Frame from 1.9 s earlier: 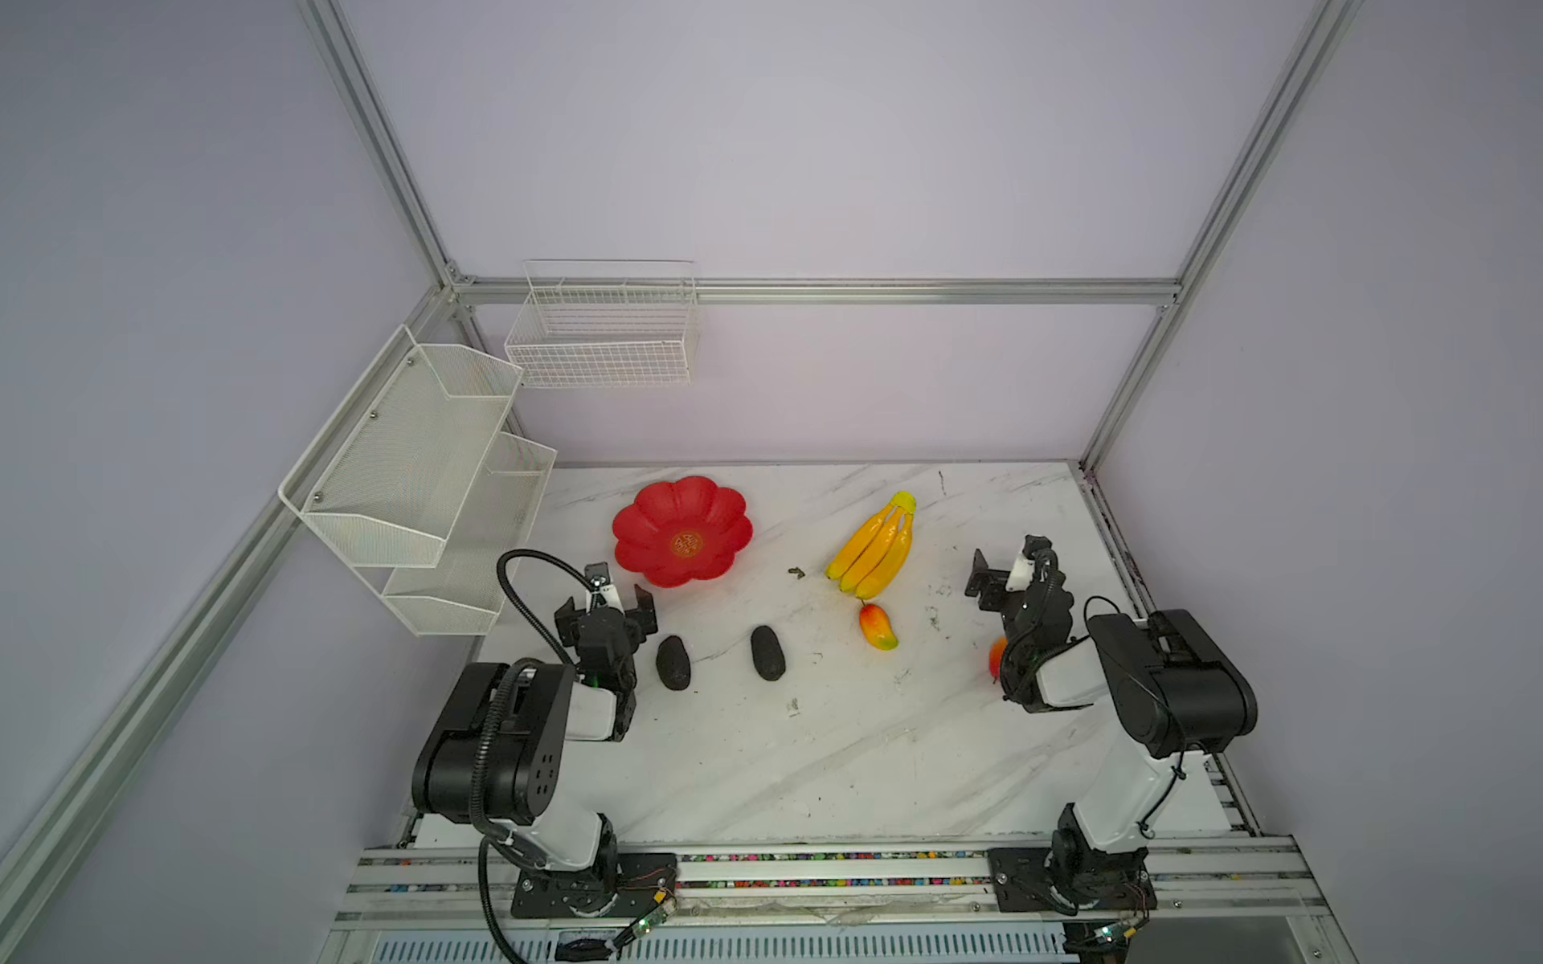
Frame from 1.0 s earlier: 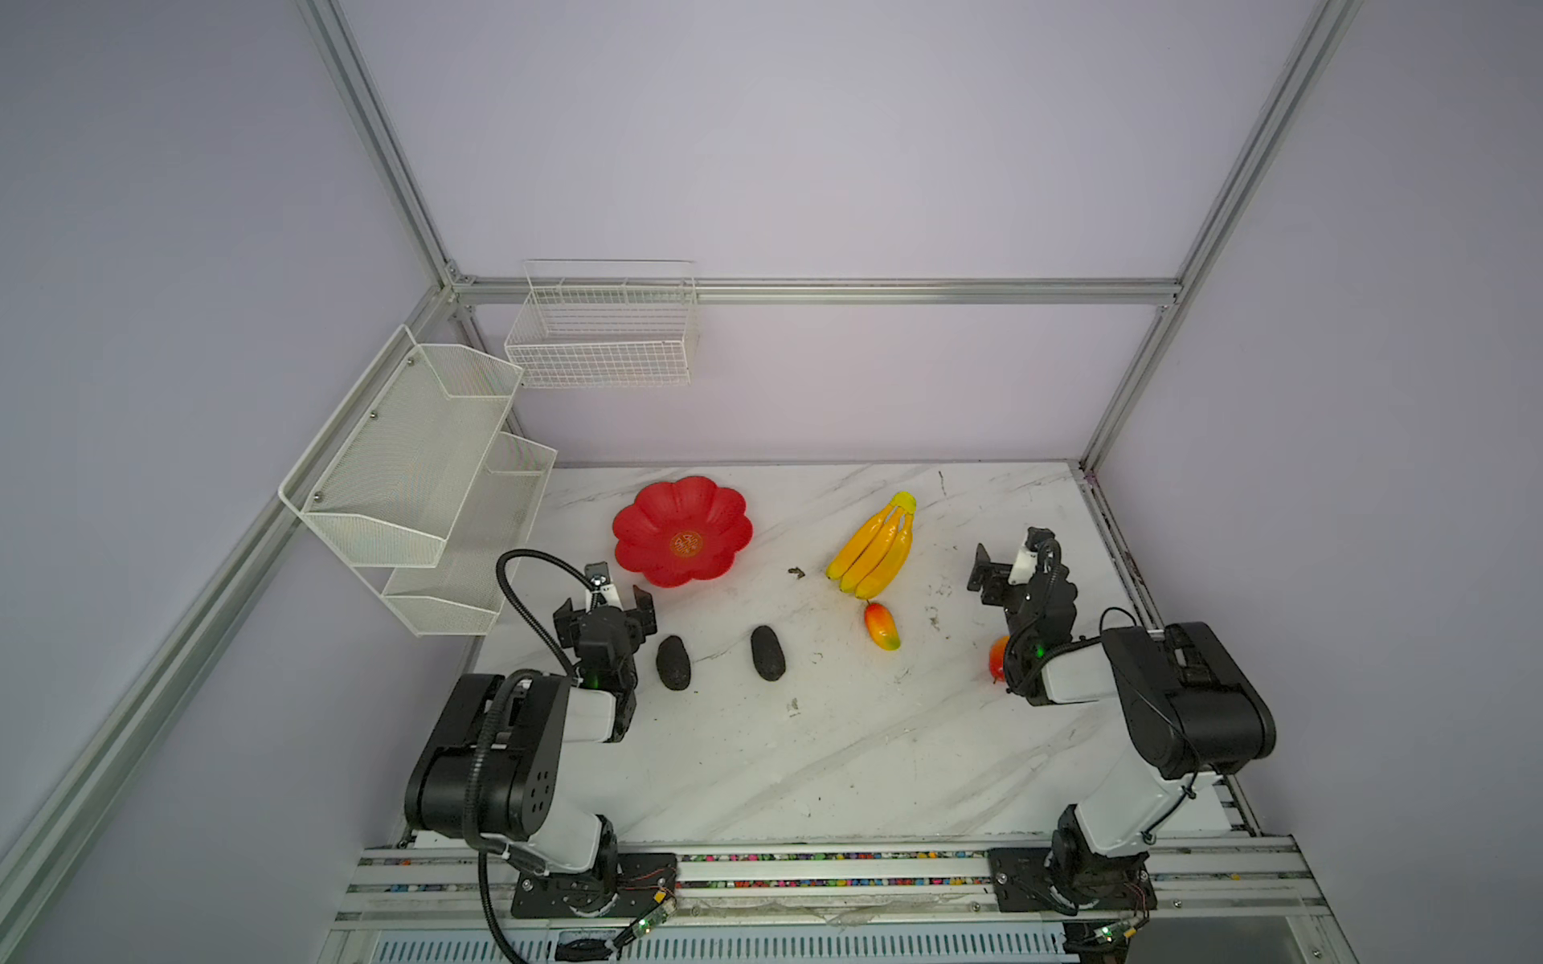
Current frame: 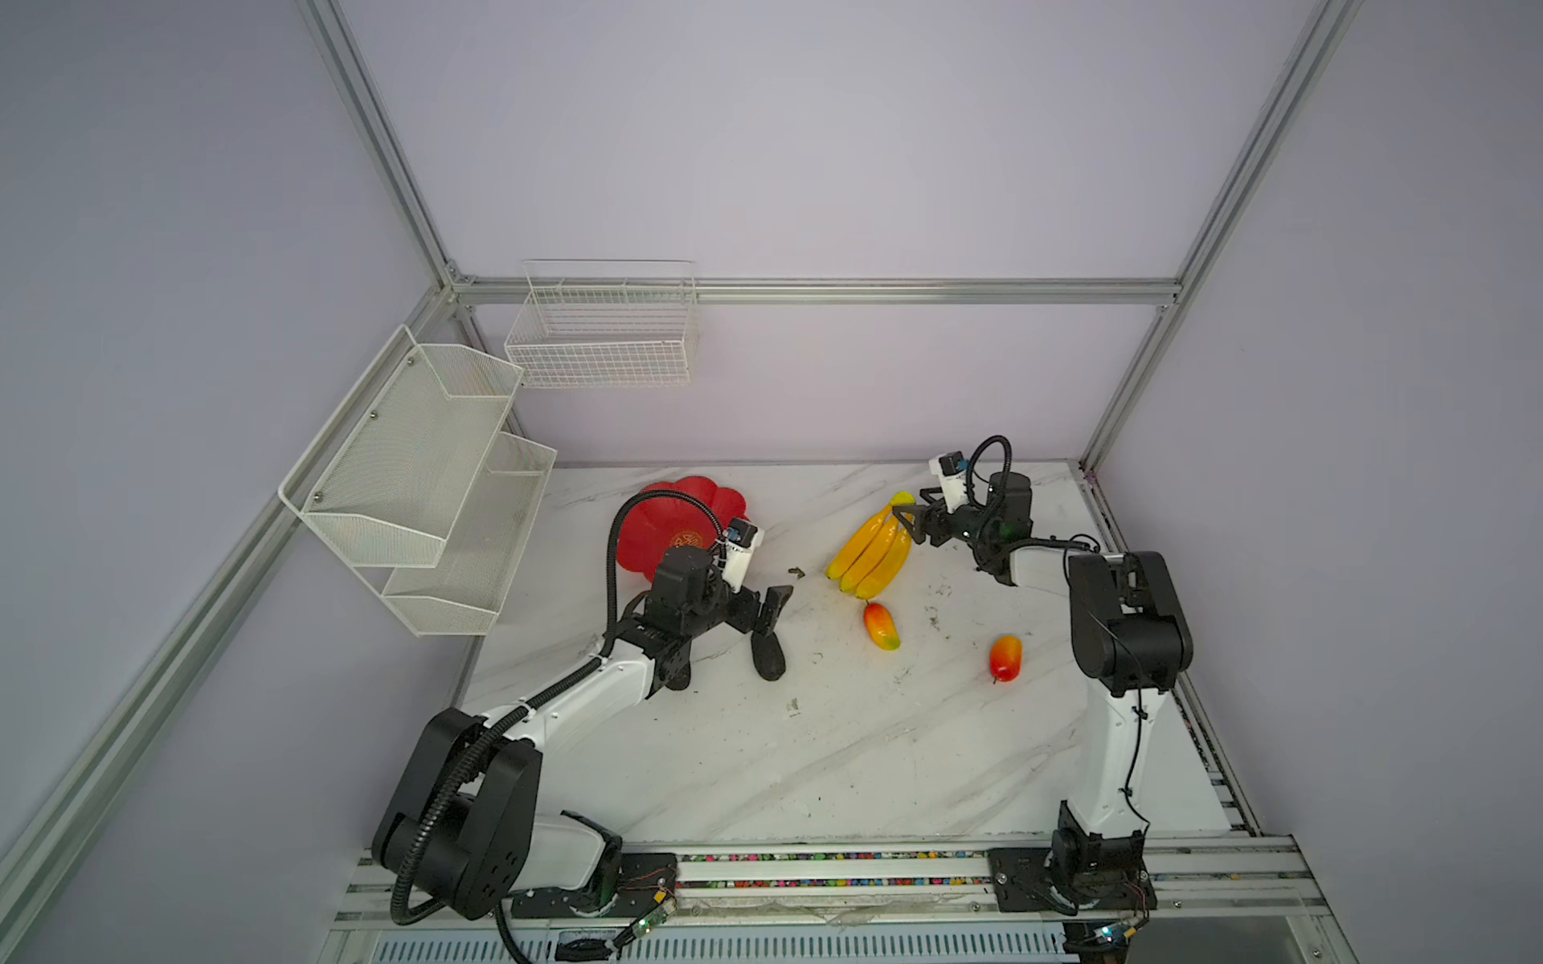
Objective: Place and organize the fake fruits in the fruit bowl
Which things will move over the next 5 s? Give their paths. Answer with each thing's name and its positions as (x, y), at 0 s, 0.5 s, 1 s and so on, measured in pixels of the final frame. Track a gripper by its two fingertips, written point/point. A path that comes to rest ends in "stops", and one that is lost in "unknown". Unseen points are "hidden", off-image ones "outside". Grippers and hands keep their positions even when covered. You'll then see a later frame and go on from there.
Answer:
yellow banana bunch: (875, 549) (875, 549) (871, 543) (841, 525) (730, 501) (703, 506) (680, 512) (683, 529) stops
robot's left gripper: (741, 561)/(791, 590) (742, 559)/(792, 588) (732, 553)/(785, 581) (712, 549)/(768, 574) (609, 562)/(677, 561) (581, 579)/(648, 565) (575, 578)/(643, 563) (578, 580)/(645, 565) (592, 607)/(655, 594) (645, 654)/(687, 642) (658, 669)/(693, 659)
robot's right gripper: (893, 510)/(920, 494) (891, 504)/(906, 495) (891, 513)/(898, 509) (892, 486)/(896, 484) (770, 458)/(774, 456) (740, 471)/(745, 470) (713, 476)/(717, 475) (719, 497)/(724, 496) (711, 499)/(738, 491) (749, 496)/(793, 485) (762, 625)/(791, 600)

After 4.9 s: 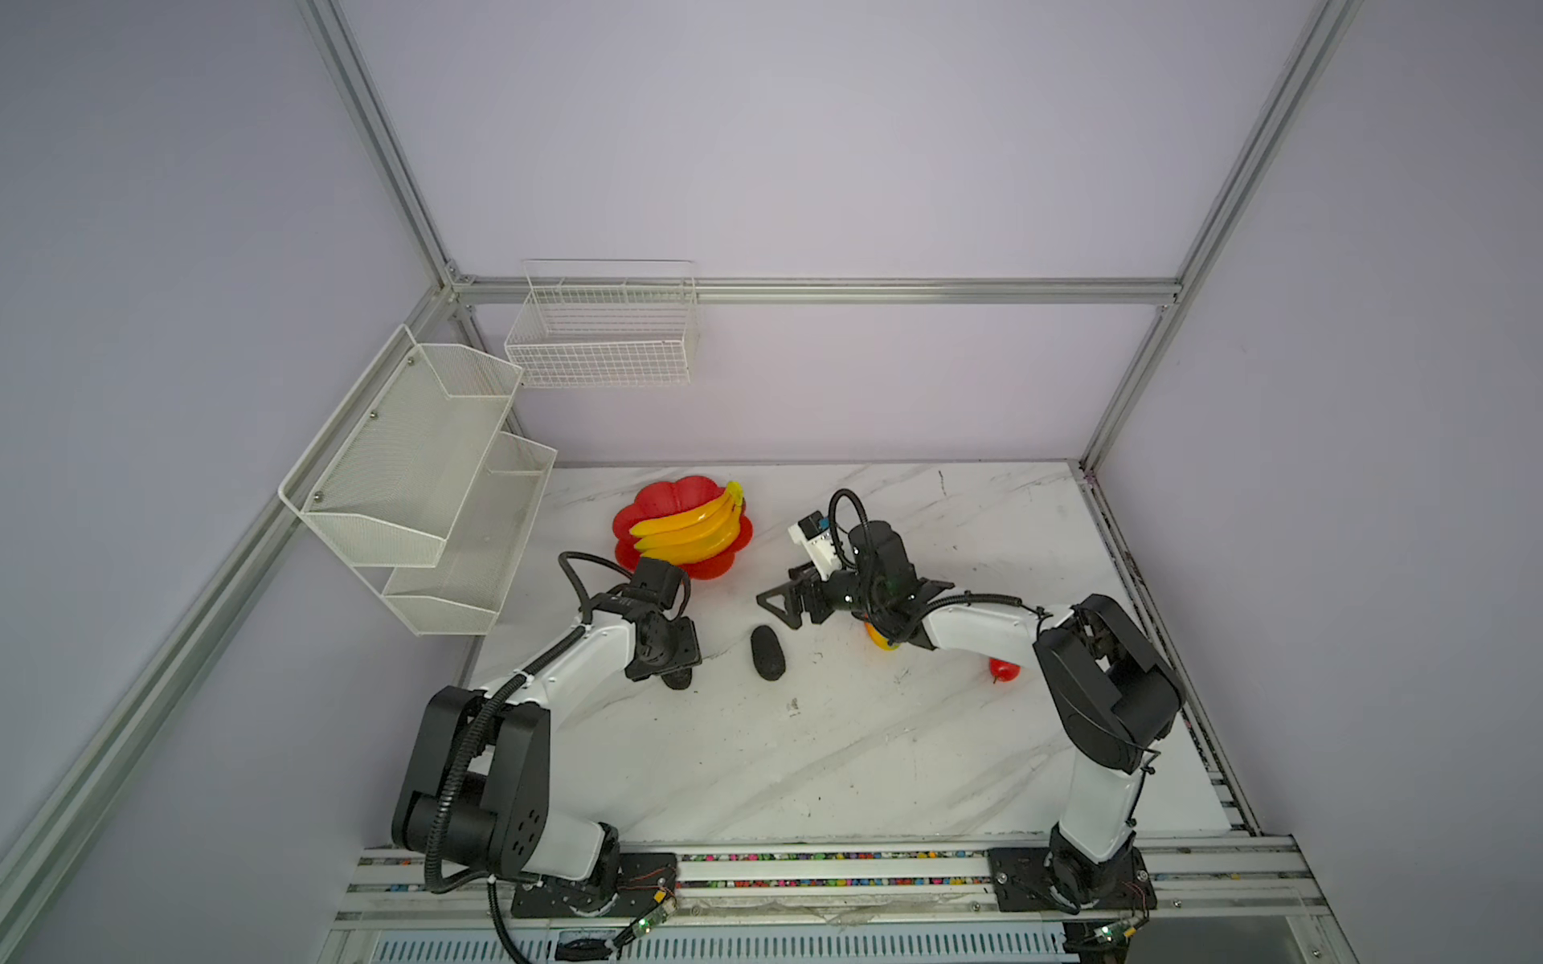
dark avocado: (675, 663) (684, 622) (703, 566) (712, 542) (709, 550) stops
robot's left gripper: (658, 665)/(694, 655) (661, 662)/(687, 654) (699, 539)/(723, 543) (708, 536)/(727, 548) (701, 545)/(719, 559) (701, 537)/(727, 557) (728, 567)/(765, 582) (752, 631)/(790, 637) (750, 641)/(785, 645) (763, 647)/(786, 648) (765, 655)/(791, 657)
robot's right gripper: (759, 599)/(790, 575) (764, 638)/(790, 609) (754, 612)/(779, 581) (760, 620)/(787, 590) (760, 618)/(788, 588) (760, 617)/(788, 588) (785, 646)/(815, 618) (809, 665)/(840, 634) (813, 663)/(845, 633) (821, 657)/(853, 631) (819, 647)/(851, 623)

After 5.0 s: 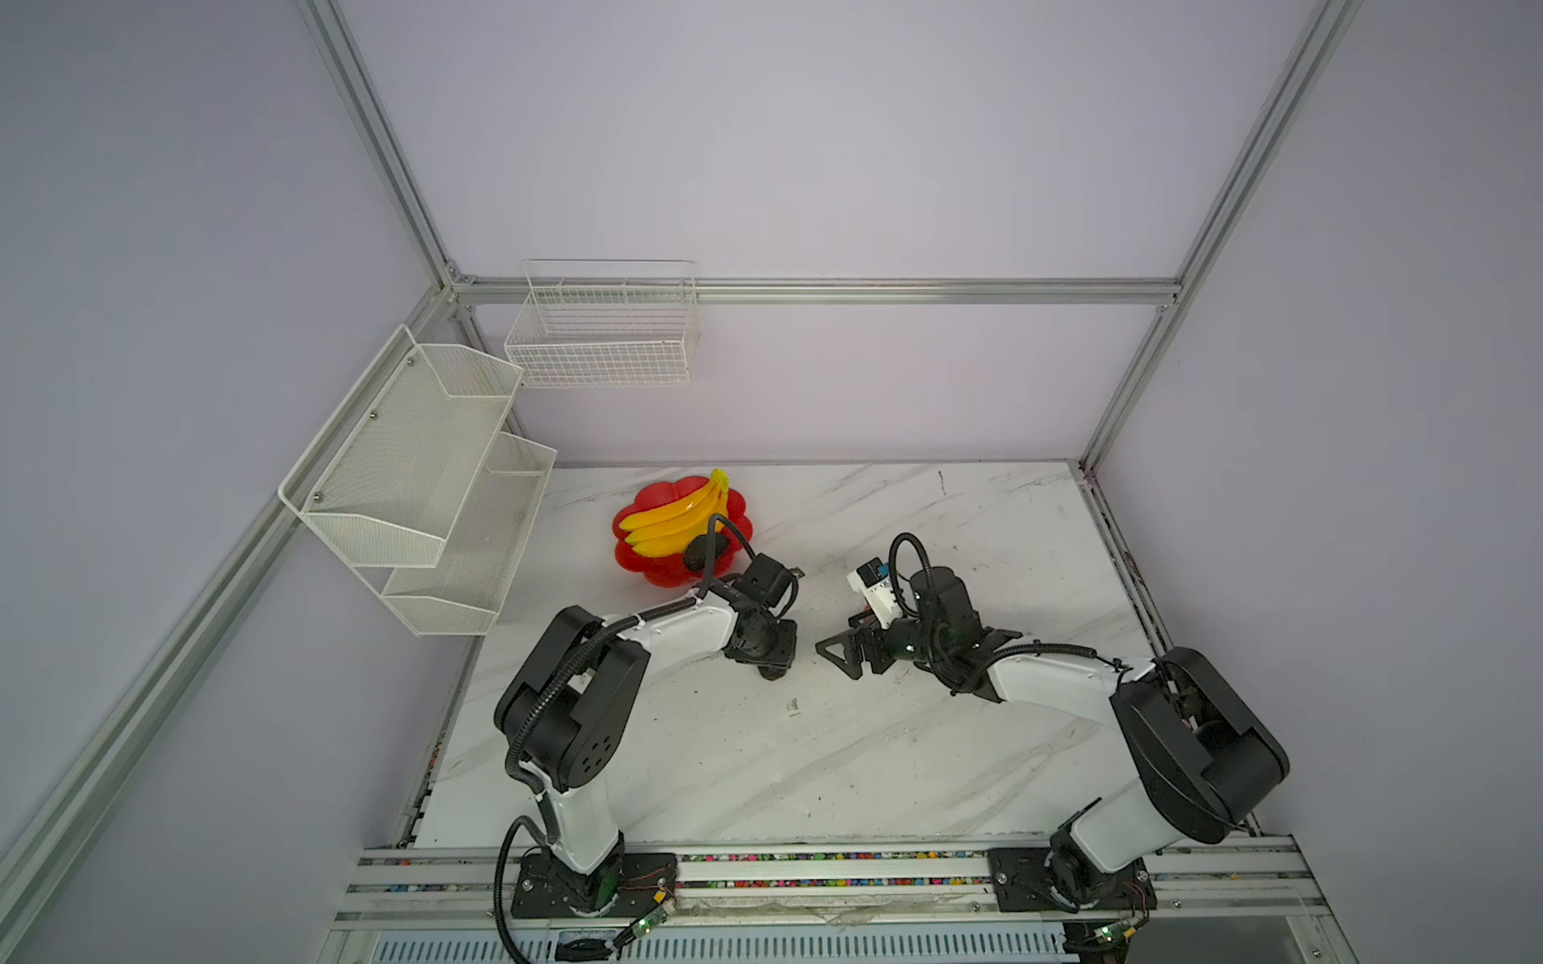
dark avocado: (774, 653) (704, 595) (686, 574) (673, 559) (673, 558) hidden hidden hidden hidden (673, 557) (673, 557)
yellow-orange mango: (880, 627) (880, 627) (880, 627) (880, 627) (880, 627) (880, 627) (881, 627) (885, 627) (806, 574) (744, 532) (732, 520)
robot's left gripper: (766, 654)/(791, 657) (695, 593)/(720, 597) (666, 539)/(688, 551) (661, 550)/(684, 563) (658, 548)/(685, 564) (671, 522)/(713, 542) (747, 571)/(793, 603) (745, 551)/(793, 576) (675, 522)/(730, 533) (629, 532)/(689, 535) (627, 540)/(686, 542)
robot's right gripper: (819, 647)/(851, 623) (801, 612)/(832, 586) (791, 596)/(820, 570) (792, 596)/(821, 570) (795, 593)/(829, 570) (847, 578)/(894, 573) (864, 612)/(903, 608) (868, 624)/(895, 622) (818, 553)/(840, 549) (721, 536)/(738, 530) (711, 517)/(728, 510)

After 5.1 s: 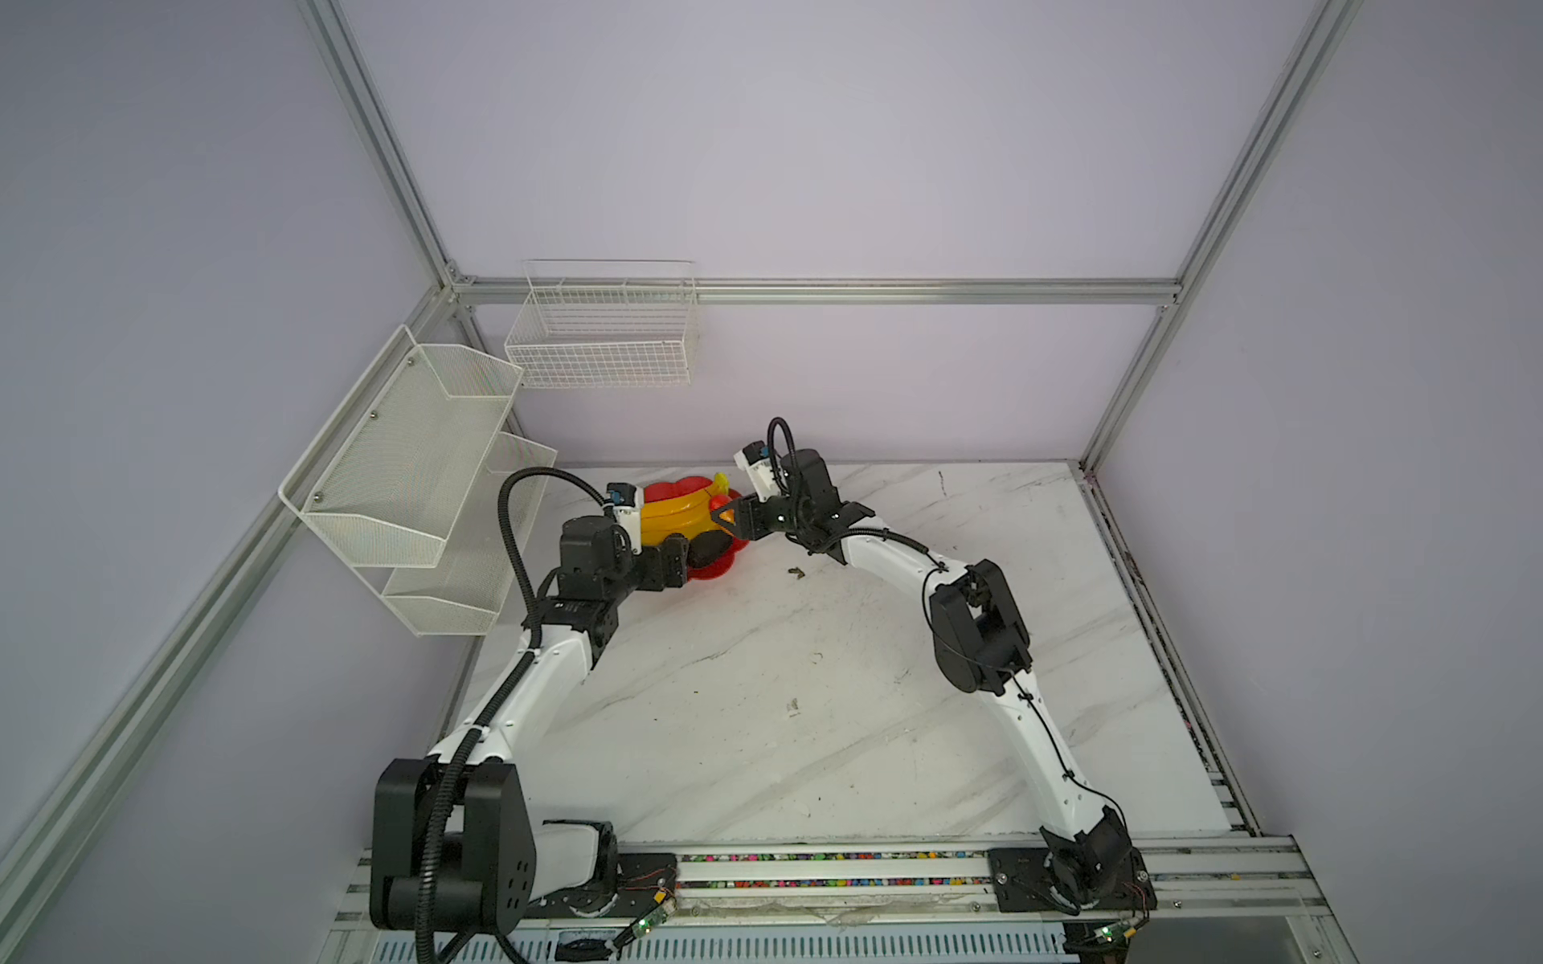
red-orange mango: hidden hidden (1005, 658) (1005, 658) (1005, 658) (1005, 658) (1003, 658) (998, 653) (826, 524) (726, 533) (712, 551)
robot's left gripper: (627, 540)/(686, 542) (624, 539)/(683, 541) (624, 544)/(683, 546) (698, 562)/(749, 583) (789, 582)/(823, 622) (794, 580)/(827, 623) (791, 578)/(825, 621) (761, 559)/(800, 595) (638, 532)/(695, 543) (584, 535)/(646, 530) (584, 536)/(645, 529)
robot's right gripper: (711, 516)/(728, 510) (712, 528)/(732, 520) (707, 525)/(733, 514) (819, 517)/(868, 519) (978, 635)/(1033, 663) (988, 638)/(1033, 663) (990, 647)/(1030, 668) (988, 641)/(1016, 654) (798, 519)/(824, 515) (706, 543)/(728, 532) (695, 554)/(716, 542)

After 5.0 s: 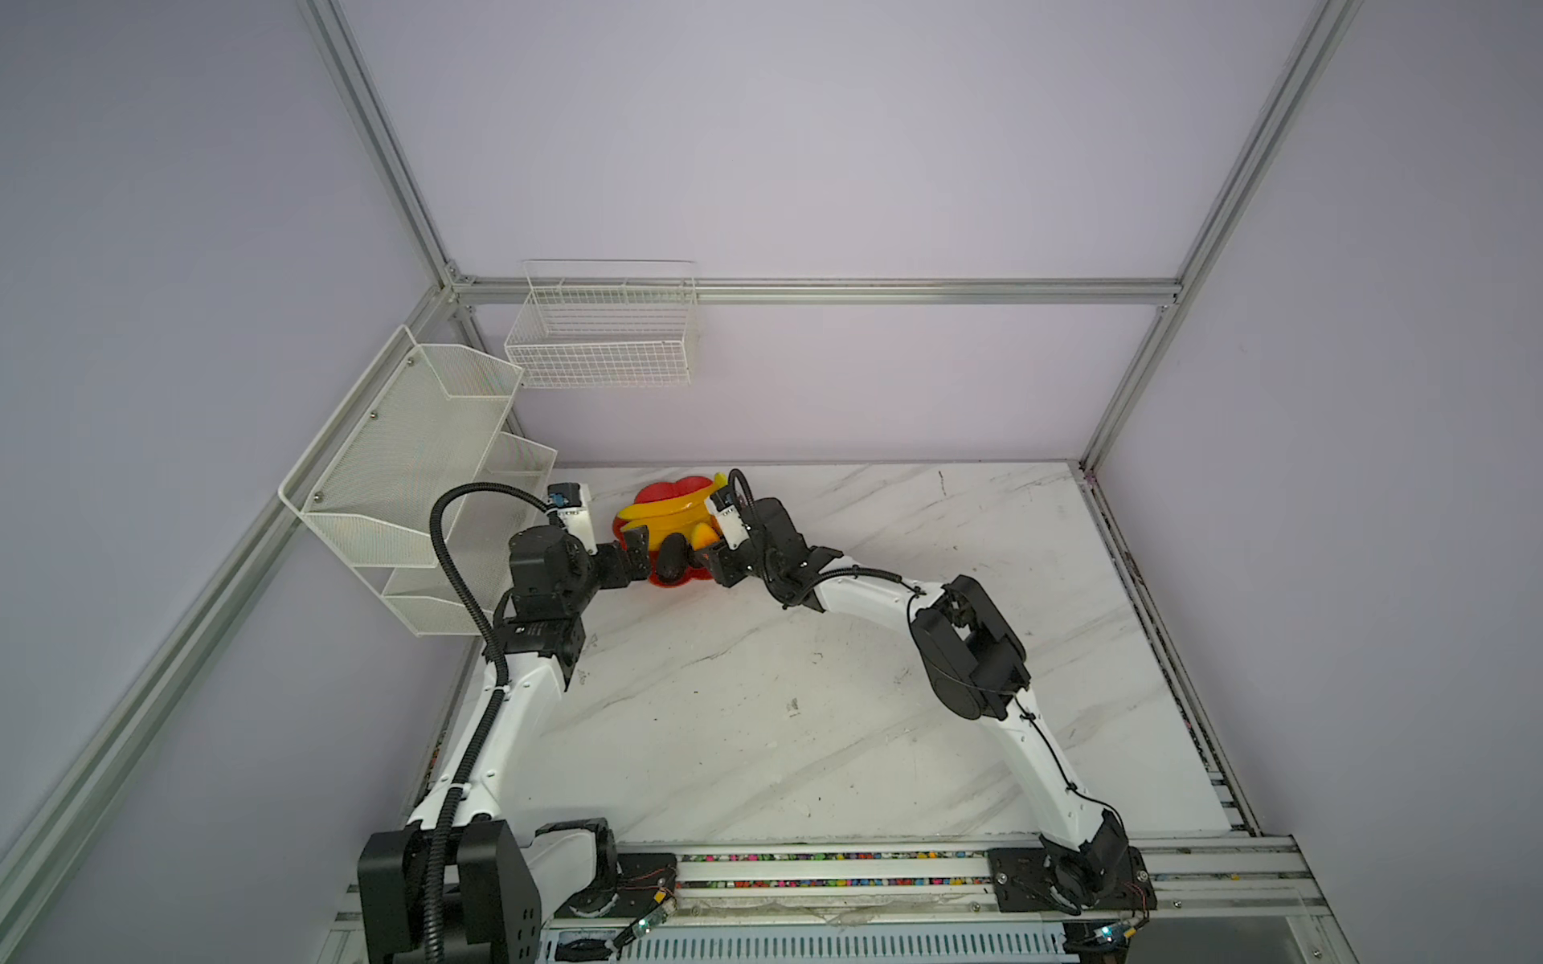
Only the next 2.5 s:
robot's left gripper: (584, 535)/(645, 529) (584, 535)/(645, 529) (585, 535)/(646, 529) (577, 581)/(635, 563) (578, 612)/(638, 600) (587, 599)/(647, 594)
robot's right gripper: (694, 555)/(716, 543) (689, 557)/(714, 541) (690, 558)/(727, 535) (795, 513)/(845, 501) (990, 570)/(1048, 583) (973, 555)/(1030, 559)

